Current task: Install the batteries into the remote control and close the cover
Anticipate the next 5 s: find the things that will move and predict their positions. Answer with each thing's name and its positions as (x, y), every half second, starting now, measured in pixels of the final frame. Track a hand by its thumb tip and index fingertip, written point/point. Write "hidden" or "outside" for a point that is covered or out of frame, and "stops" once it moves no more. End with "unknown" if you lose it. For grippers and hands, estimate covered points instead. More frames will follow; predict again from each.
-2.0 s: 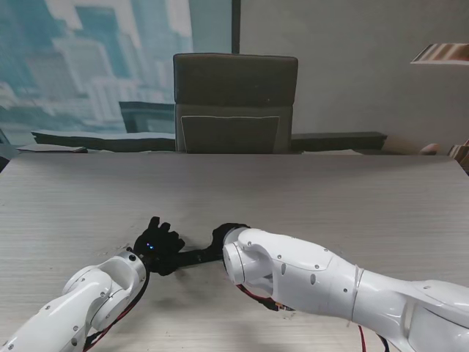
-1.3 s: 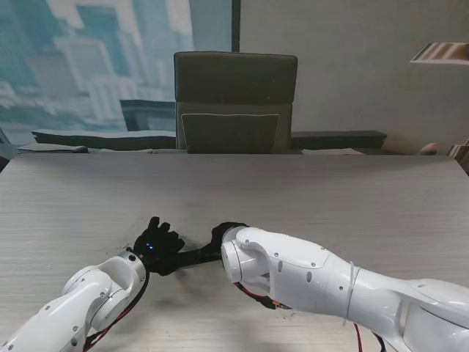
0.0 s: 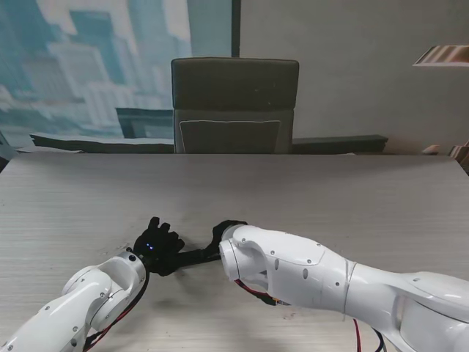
right robot hand: (204, 252)/(215, 246) (203, 252)/(215, 246) (203, 249)/(218, 245) (205, 249)/(219, 245) (206, 249)/(220, 245) (210, 252)/(220, 246) (209, 252)/(216, 246) (209, 252)/(219, 246) (211, 253)/(218, 247) (213, 251)/(221, 242) (222, 251)/(232, 238)

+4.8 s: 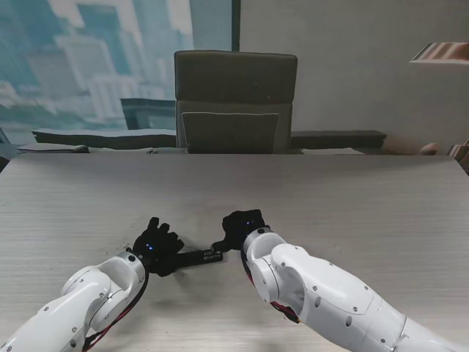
black battery cover: hidden hidden (245, 246) (244, 246) (243, 247) (242, 247) (242, 246) (239, 243) (226, 242) (218, 241) (217, 243)
right robot hand: (213, 247)/(226, 234) (235, 256)/(241, 243) (242, 258)/(245, 243) (240, 256)/(242, 241) (239, 255)/(241, 241) (238, 253)/(241, 240) (240, 253)/(242, 239) (236, 254)/(235, 237) (226, 252)/(221, 235) (218, 249)/(213, 234) (216, 249)/(213, 235)

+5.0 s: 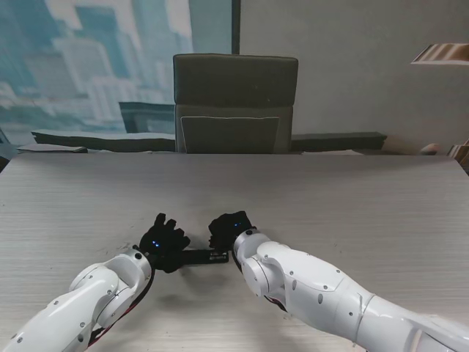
black battery cover: (217, 243) (218, 246) (219, 248) (219, 252) (219, 253) (218, 253) (218, 252) (217, 252) (220, 254) stops
right robot hand: (216, 249)/(213, 235) (216, 251)/(213, 237) (218, 252)/(215, 238) (219, 254)/(214, 241) (219, 254)/(213, 241) (219, 254)/(217, 241) (221, 254)/(223, 242) (220, 253)/(225, 243) (224, 255)/(225, 245) stops

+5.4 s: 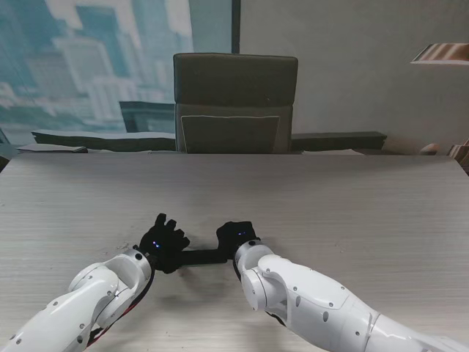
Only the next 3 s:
left robot hand: (182, 262)/(187, 243) (182, 259)/(185, 240) (183, 250)/(183, 227) (192, 232)/(190, 207) (196, 221)/(194, 194) (185, 221)/(185, 188) (178, 221)/(180, 185)
right robot hand: (221, 255)/(220, 243) (223, 246)/(229, 232) (229, 236)/(239, 220) (237, 230)/(246, 208) (242, 229)/(250, 200) (244, 233)/(251, 195) (245, 235)/(252, 191)

